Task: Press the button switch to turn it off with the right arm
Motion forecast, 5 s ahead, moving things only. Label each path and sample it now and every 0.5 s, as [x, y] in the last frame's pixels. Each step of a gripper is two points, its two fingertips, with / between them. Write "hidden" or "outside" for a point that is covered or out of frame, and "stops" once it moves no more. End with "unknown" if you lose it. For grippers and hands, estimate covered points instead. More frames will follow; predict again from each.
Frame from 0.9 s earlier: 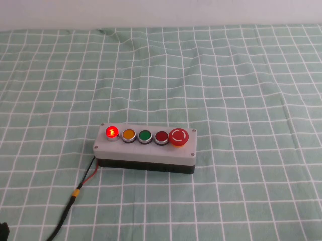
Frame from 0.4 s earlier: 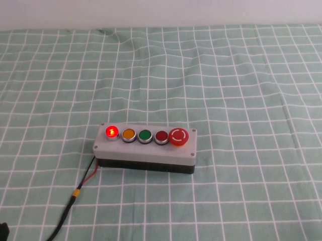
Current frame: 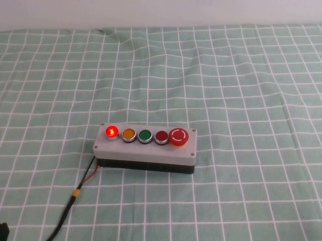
robot's right gripper: outside outside outside outside outside outside [315, 61]/[315, 61] [225, 84]/[225, 84] [148, 91]/[148, 91] [118, 124]/[118, 124] [111, 128]/[111, 128]

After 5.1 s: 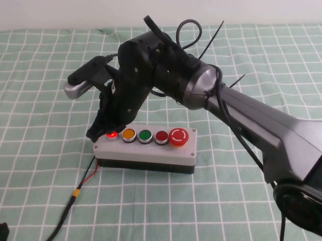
robot's right gripper: [110, 130]/[110, 130] [101, 107]/[101, 107] [109, 4]/[109, 4] outside outside outside outside outside outside outside outside

